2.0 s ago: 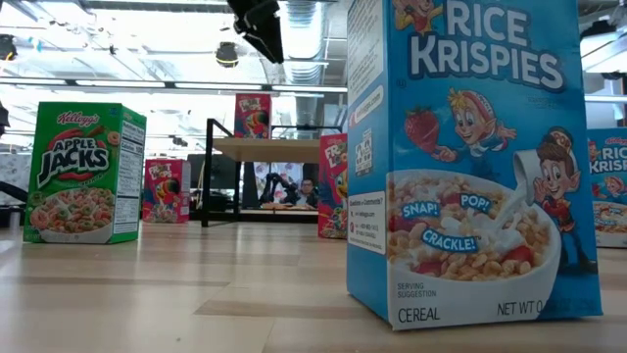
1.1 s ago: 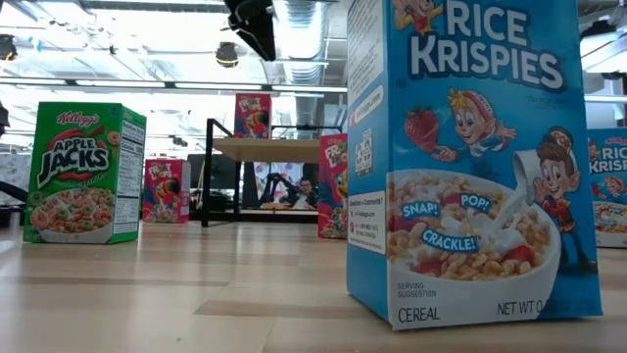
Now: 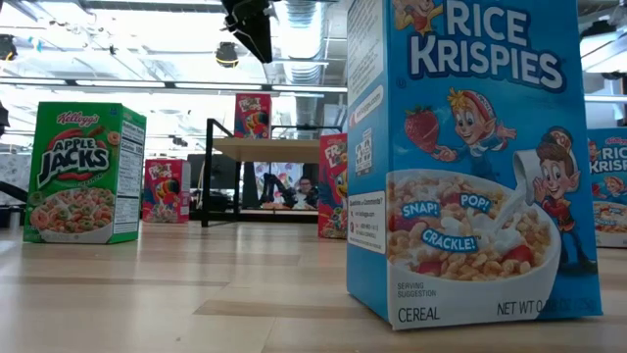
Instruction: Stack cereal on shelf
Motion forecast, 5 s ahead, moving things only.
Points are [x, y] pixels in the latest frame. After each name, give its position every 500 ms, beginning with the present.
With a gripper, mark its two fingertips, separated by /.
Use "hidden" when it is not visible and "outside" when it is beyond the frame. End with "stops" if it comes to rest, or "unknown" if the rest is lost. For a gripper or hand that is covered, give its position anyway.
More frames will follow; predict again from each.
robot's right gripper: [500, 165]/[488, 166] [496, 179]/[485, 177] [499, 176]/[488, 173] [508, 172]/[496, 171] [506, 172]/[495, 172] [505, 173]/[495, 173] [499, 179]/[490, 177] [498, 173]/[490, 172] [508, 179]/[499, 179] [503, 180]/[497, 178] [499, 178]/[497, 178]

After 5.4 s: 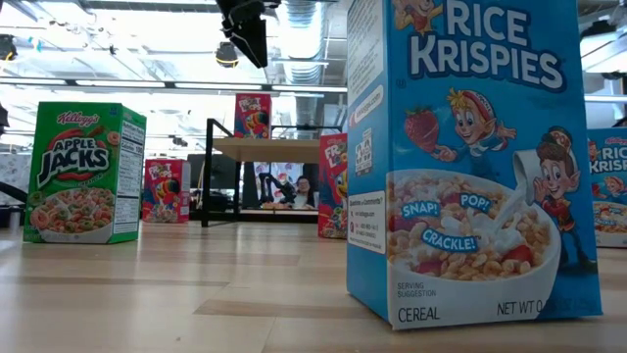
robot's right gripper: [500, 176]/[500, 176] [493, 156]/[493, 156] [473, 112]/[473, 112] [458, 88]/[458, 88] [423, 72]/[423, 72] [402, 89]/[402, 89] [401, 101]/[401, 101] [400, 102]/[399, 99] [396, 80]/[396, 77] [423, 67]/[423, 73] [430, 55]/[430, 62]

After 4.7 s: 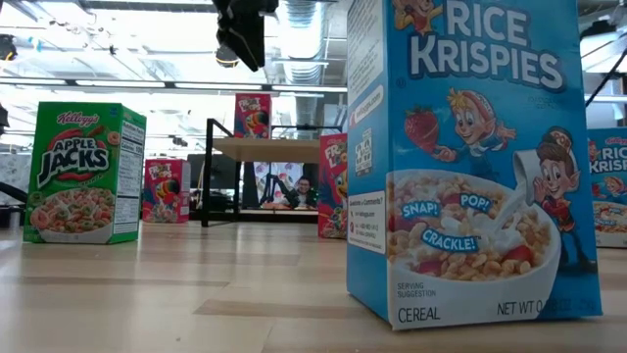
robot's left gripper: [257, 70]/[262, 67] [265, 71]/[270, 66] [271, 70]/[278, 65] [272, 70]/[279, 65] [272, 70]/[278, 65] [272, 70]/[278, 65] [272, 70]/[278, 65] [272, 70]/[278, 65] [268, 68]/[275, 62] [262, 45]/[270, 36] [251, 22]/[257, 9]
robot's right gripper: [427, 53]/[427, 60] [423, 74]/[425, 80] [401, 107]/[403, 110] [390, 128]/[393, 129] [384, 124]/[387, 124] [385, 124]/[389, 124] [406, 136]/[409, 134] [408, 135]/[410, 133] [416, 114]/[419, 113] [446, 110]/[446, 111] [464, 83]/[465, 100]

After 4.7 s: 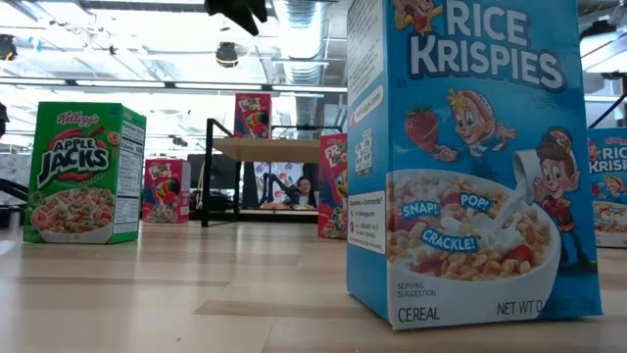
robot's left gripper: [258, 33]/[265, 22] [246, 23]/[251, 11] [245, 24]/[250, 11] [247, 8]/outside outside outside outside outside outside outside outside
robot's right gripper: [456, 103]/[456, 109] [456, 78]/[461, 97] [468, 55]/[470, 83] outside/[450, 36] outside outside outside outside outside/[436, 12] outside/[436, 55] outside/[442, 49]

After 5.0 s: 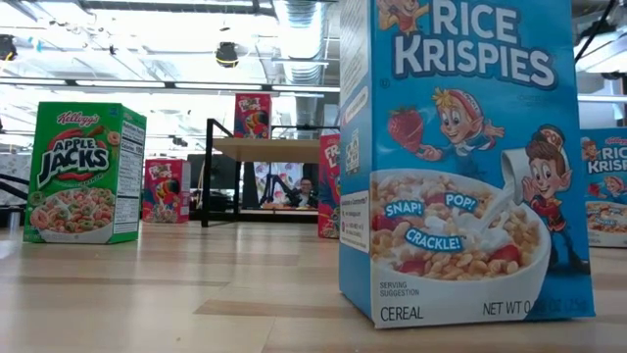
blue Rice Krispies box: [461, 149] [460, 149] [427, 118] [393, 88] [359, 57] [329, 44] [312, 38] [326, 62] [336, 90] [336, 109] [334, 111]
robot's left gripper: outside outside outside outside outside outside outside outside outside [236, 0]/outside [235, 0]/outside
robot's right gripper: outside/[442, 49] [551, 3]/[449, 91] [520, 11]/[451, 78] outside/[428, 46] outside/[369, 21] outside/[341, 11] [330, 6]/[331, 21] [338, 43]/[339, 47] [349, 69]/[349, 71] [348, 97]/[347, 99] [344, 96]/[343, 98]

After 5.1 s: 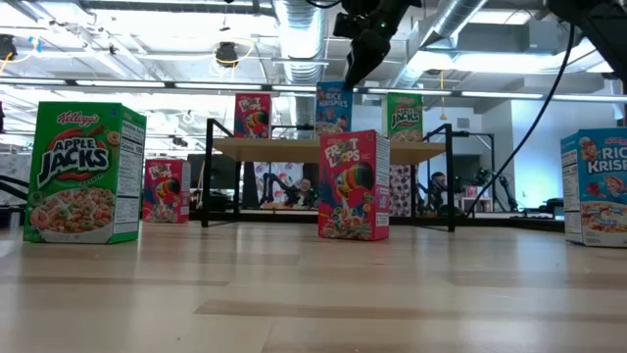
robot's left gripper: [235, 0]/outside [235, 0]/outside [236, 0]/outside [236, 0]/outside [236, 0]/outside [236, 1]/outside [236, 0]/outside [235, 0]/outside [237, 5]/outside [239, 5]/outside [239, 18]/[246, 2]
robot's right gripper: [344, 97]/[342, 99] [342, 105]/[341, 107] [343, 106]/[341, 107] [341, 103]/[340, 103] [343, 100]/[343, 100] [347, 94]/[347, 95] [370, 80]/[370, 85] [393, 31]/[392, 44] [409, 10]/[407, 27] stops

